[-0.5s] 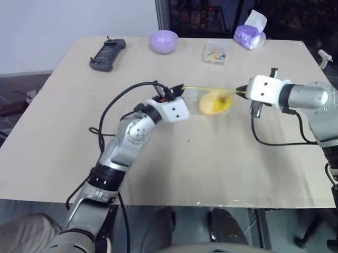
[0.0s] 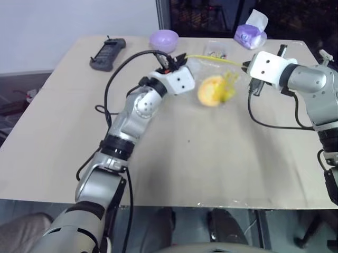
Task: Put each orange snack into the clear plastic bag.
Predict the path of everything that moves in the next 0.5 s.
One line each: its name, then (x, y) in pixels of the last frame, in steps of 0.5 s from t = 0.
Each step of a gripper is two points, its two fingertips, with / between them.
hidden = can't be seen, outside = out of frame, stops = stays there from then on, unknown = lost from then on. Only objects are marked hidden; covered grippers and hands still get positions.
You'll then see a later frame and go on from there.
clear plastic bag with yellow zip: (215, 79) (212, 118)
round orange snack bun: (214, 91) (218, 116)
left gripper: (186, 54)/(187, 58) (185, 114)/(189, 124)
right gripper: (242, 64)/(241, 67) (238, 132)/(237, 135)

